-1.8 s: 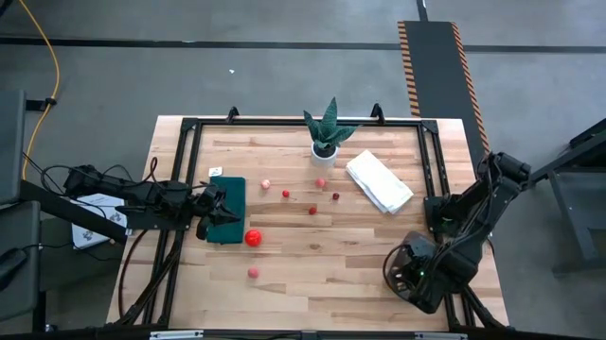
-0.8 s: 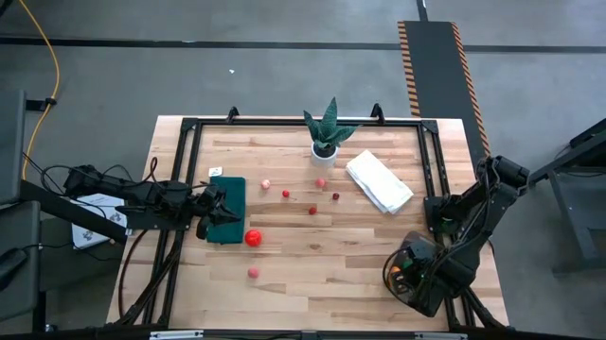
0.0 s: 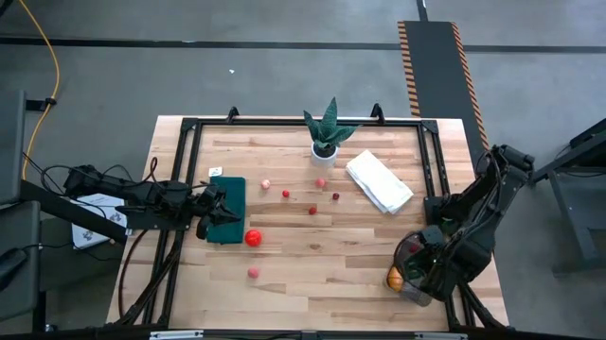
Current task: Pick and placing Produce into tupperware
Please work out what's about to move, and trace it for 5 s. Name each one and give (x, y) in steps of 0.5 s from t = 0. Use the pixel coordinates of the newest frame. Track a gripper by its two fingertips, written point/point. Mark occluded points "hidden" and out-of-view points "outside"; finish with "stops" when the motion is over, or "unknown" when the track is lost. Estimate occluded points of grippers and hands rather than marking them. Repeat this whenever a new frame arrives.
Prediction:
robot's right gripper: (423, 265)/(429, 263) (429, 256)/(435, 255) (422, 263)/(429, 261) (414, 275)/(420, 274) (411, 276)/(417, 275) (411, 277)/(417, 276) (412, 276)/(418, 275) (411, 277)/(418, 276) (410, 278)/(419, 276) (413, 280)/(422, 278) (418, 281)/(426, 278)

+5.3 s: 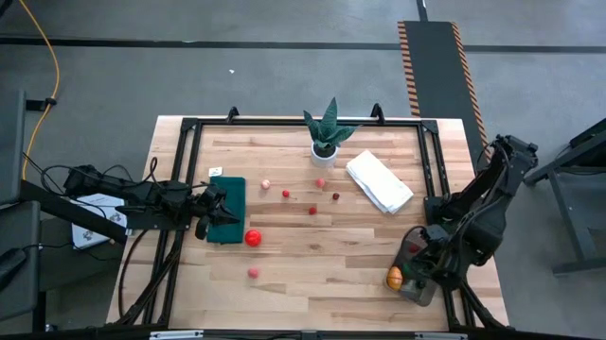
robot's right gripper: (426, 273)/(435, 271) (434, 262)/(443, 260) (440, 245)/(449, 242) (433, 230)/(442, 228) (421, 216)/(430, 214) (407, 203)/(415, 200) (398, 191)/(405, 188) (392, 180)/(399, 176) (375, 181)/(381, 176) (360, 191)/(365, 185) (341, 195)/(345, 189)

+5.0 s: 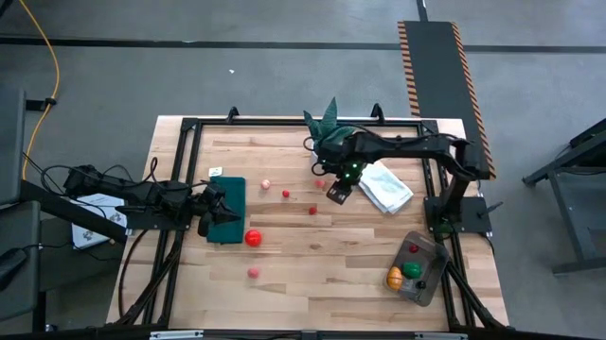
robot's right gripper: (341, 195)/(346, 188) (336, 197)/(341, 192) (333, 194)/(340, 190) (329, 195)/(337, 192) (329, 200)/(337, 196) (327, 202)/(334, 199) stops

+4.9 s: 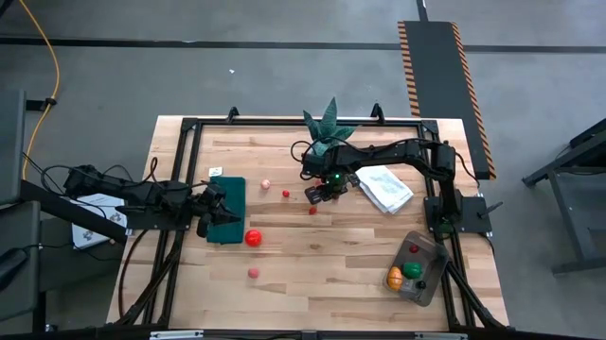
robot's right gripper: (326, 201)/(332, 199) (329, 205)/(334, 203) (327, 203)/(332, 201) (331, 204)/(336, 202) (337, 205)/(342, 203) (335, 204)/(340, 202) (335, 204)/(341, 202) stops

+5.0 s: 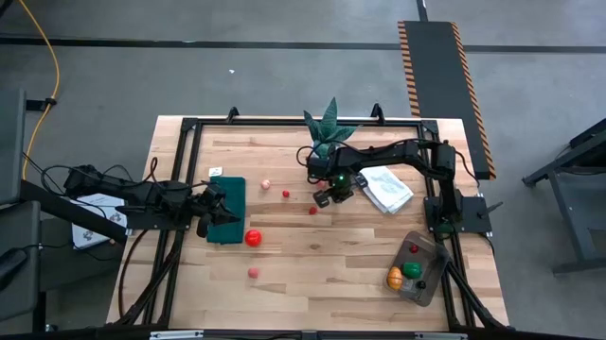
robot's right gripper: (340, 203)/(340, 203) (337, 204)/(337, 204) (336, 199)/(336, 199) (338, 193)/(338, 193) (336, 190)/(336, 190) (338, 199)/(338, 199) (342, 210)/(342, 210) (359, 225)/(359, 225) (390, 245)/(390, 245) (412, 252)/(412, 252) (416, 254)/(416, 254)

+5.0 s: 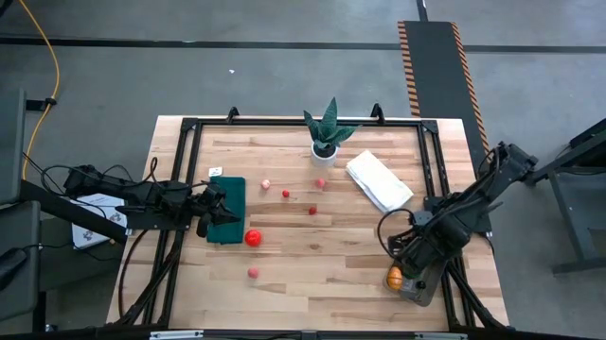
robot's right gripper: (416, 254)/(416, 254) (414, 262)/(414, 262) (416, 260)/(416, 260) (415, 260)/(415, 260) (410, 263)/(410, 263) (412, 262)/(412, 262) (412, 262)/(412, 262) (410, 264)/(410, 264) (405, 263)/(413, 263) (406, 263)/(413, 263) (412, 260)/(420, 260)

